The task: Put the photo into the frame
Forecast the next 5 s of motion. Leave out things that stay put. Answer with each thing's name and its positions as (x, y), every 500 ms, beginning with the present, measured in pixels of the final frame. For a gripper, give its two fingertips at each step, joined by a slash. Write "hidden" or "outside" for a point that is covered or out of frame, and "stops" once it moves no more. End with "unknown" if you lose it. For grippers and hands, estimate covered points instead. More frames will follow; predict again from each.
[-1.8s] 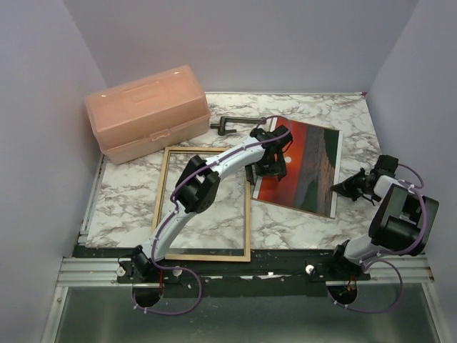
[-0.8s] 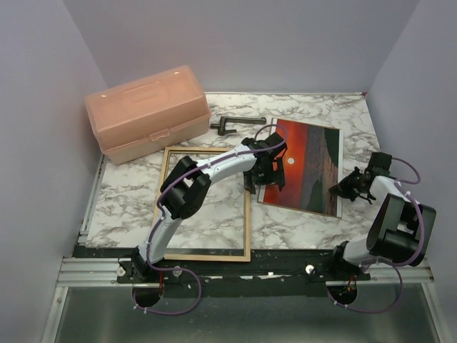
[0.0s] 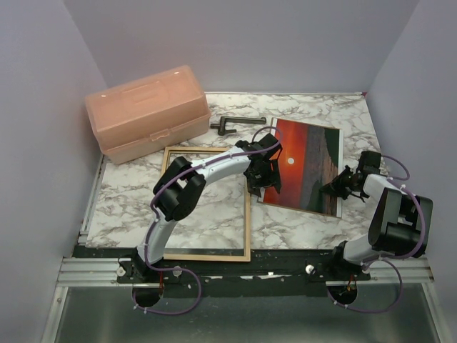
sunset photo: (303, 166) (303, 166) (303, 166) (303, 166) (303, 166) (303, 166) (303, 166) (304, 166) (307, 165) (284, 169) (256, 174)
robot's left gripper: (261, 195)/(278, 192) (260, 195)/(278, 191) (260, 196)/(279, 193) (259, 197)/(279, 194) (259, 197)/(279, 196) (259, 198)/(279, 197) (258, 200)/(279, 199) (262, 201)/(271, 201) (272, 196)/(273, 196) (249, 198)/(250, 198) (204, 216)/(228, 211)
robot's right gripper: (324, 189)/(324, 189) (324, 189)/(324, 189) (323, 189)/(324, 189) (323, 189)/(324, 189) (323, 189)/(323, 189) (323, 189)/(323, 189) (323, 188)/(323, 188) (323, 187)/(323, 188) (322, 187)/(322, 187) (307, 178)/(315, 191) (295, 179)/(306, 193)

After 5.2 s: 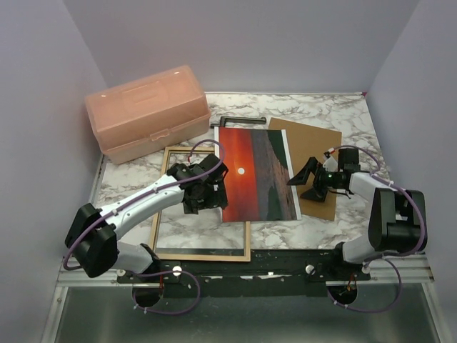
sunset photo: (256, 174) (256, 174) (256, 174) (247, 168) (199, 148) (182, 163) (216, 191) (226, 194) (226, 194) (226, 194) (221, 194)
robot's left gripper: (198, 212)/(222, 207) (206, 211)/(228, 205) (222, 195)/(234, 190) (230, 191)/(230, 191) (180, 169)/(181, 169) (197, 185)/(198, 185) (233, 195)/(251, 202) (236, 200)/(259, 205) (213, 203)/(229, 199) (204, 199)/(218, 196) (201, 204)/(216, 201)
robot's right gripper: (289, 183)/(301, 195) (285, 183)/(298, 195) (285, 183)/(298, 195) (285, 182)/(298, 194) (286, 178)/(301, 189) (283, 180)/(296, 191) (281, 183)/(294, 194) (279, 187)/(290, 198) (270, 201)/(278, 211) (258, 206)/(262, 210) (256, 204)/(256, 204)

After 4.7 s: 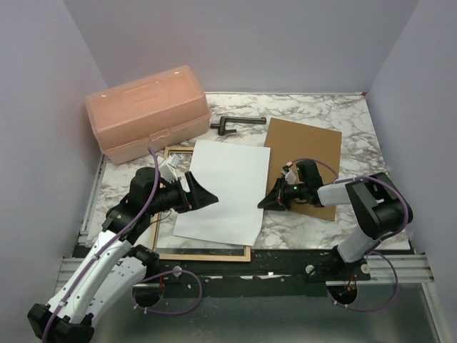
sunset photo: (224, 192) (219, 195) (212, 198) (204, 201) stops
brown backing board: (300, 168) (300, 168) (300, 168) (300, 168) (300, 168) (300, 168) (301, 166) (306, 159) stops
robot's left gripper: (203, 201)/(217, 198) (200, 204)/(215, 201) (199, 205)/(215, 201) (198, 206)/(213, 202) (197, 205)/(213, 202) (196, 206)/(213, 201) (225, 192)/(243, 189) (263, 178)/(282, 175) (262, 168)/(282, 165) (259, 177)/(279, 172) (267, 176)/(285, 171)
robot's right gripper: (258, 206)/(259, 206) (255, 201)/(255, 201) (247, 206)/(247, 206) (238, 207)/(238, 207) (232, 202)/(243, 207) (239, 199)/(256, 202) (249, 208)/(267, 212) (284, 189)/(299, 200) (315, 168)/(333, 183) (341, 177)/(356, 196) (334, 168)/(348, 185)

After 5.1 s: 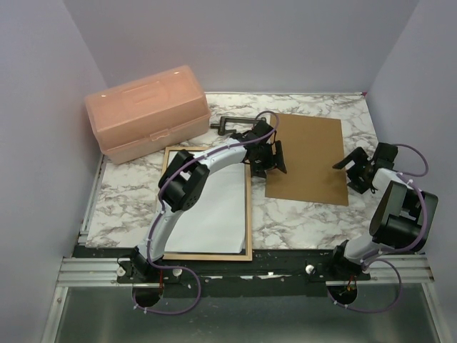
brown backing board: (306, 159) (297, 156) (264, 179) (264, 179) (255, 173) (251, 171) (249, 168) (260, 146) (281, 131) (290, 140) (288, 148)
robot's left gripper: (267, 176)/(285, 171) (259, 168)/(279, 165) (219, 196)/(242, 195) (218, 193)/(236, 192) (220, 200)/(234, 200) (218, 202)/(232, 202) (219, 202)/(234, 202) (220, 189)/(240, 189) (218, 182)/(239, 181) (217, 184)/(238, 183) (217, 186)/(237, 186)
robot's right gripper: (333, 167)/(346, 184) (320, 172)/(333, 187) (295, 192)/(307, 206) (296, 186)/(309, 201) (273, 185)/(287, 196) (277, 179)/(290, 191) (279, 182)/(280, 184) (284, 160)/(285, 160) (307, 127)/(307, 127) (315, 139)/(316, 140) (310, 142)/(310, 142)

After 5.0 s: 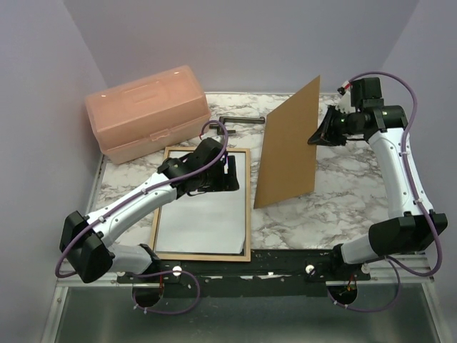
brown backing board: (288, 148) (278, 159) (270, 159) (255, 159) (242, 158) (240, 159) (237, 160) (234, 159) (241, 164) (246, 162) (248, 165)
robot's left gripper: (217, 187)/(237, 186) (217, 187)/(238, 187) (223, 177)/(247, 176) (224, 150)/(243, 144) (230, 140)/(250, 134) (227, 146)/(236, 144) (225, 156)/(226, 155) (205, 154)/(206, 154) (207, 162)/(207, 161) (205, 162)/(205, 161) (202, 170)/(208, 165)
robot's right gripper: (309, 142)/(310, 142) (297, 150)/(299, 150) (271, 140)/(285, 146) (250, 146)/(261, 154) (241, 152)/(248, 161) (245, 158)/(258, 164) (261, 163)/(278, 169) (284, 165)/(294, 176) (284, 158)/(284, 166) (286, 159)/(285, 160) (284, 161)/(284, 161)

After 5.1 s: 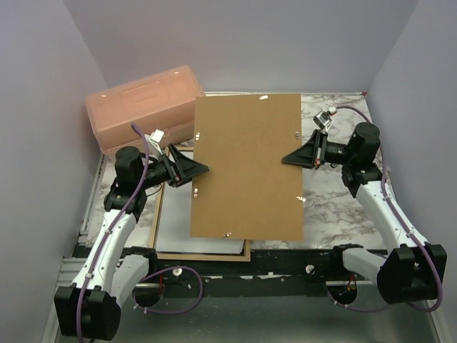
sunset photo: (203, 201) (203, 201) (203, 201) (206, 201) (223, 201) (243, 202) (256, 203) (256, 202) (256, 202) (258, 197) (258, 192)
brown backing board: (248, 166) (259, 167) (268, 167) (269, 166) (270, 157) (273, 157) (275, 161) (274, 165) (273, 168) stops
wooden picture frame: (204, 202) (204, 202) (204, 202) (207, 202) (224, 202) (244, 203) (257, 204) (258, 203) (258, 203) (259, 198) (259, 193)
robot's left gripper: (200, 172)/(207, 166) (171, 186)/(190, 176) (150, 197)/(173, 189) (155, 197)/(174, 192) (174, 197)/(182, 194) (203, 196)/(209, 195) (209, 195)/(218, 193) (207, 200)/(215, 199) (215, 197)/(216, 197) (220, 191)/(221, 190) (211, 196)/(217, 193)
robot's right gripper: (283, 160)/(283, 160) (286, 157)/(286, 157) (292, 158)/(292, 158) (293, 156)/(294, 156) (295, 147)/(295, 147) (296, 150)/(296, 150) (298, 154)/(298, 154) (297, 159)/(297, 159) stops

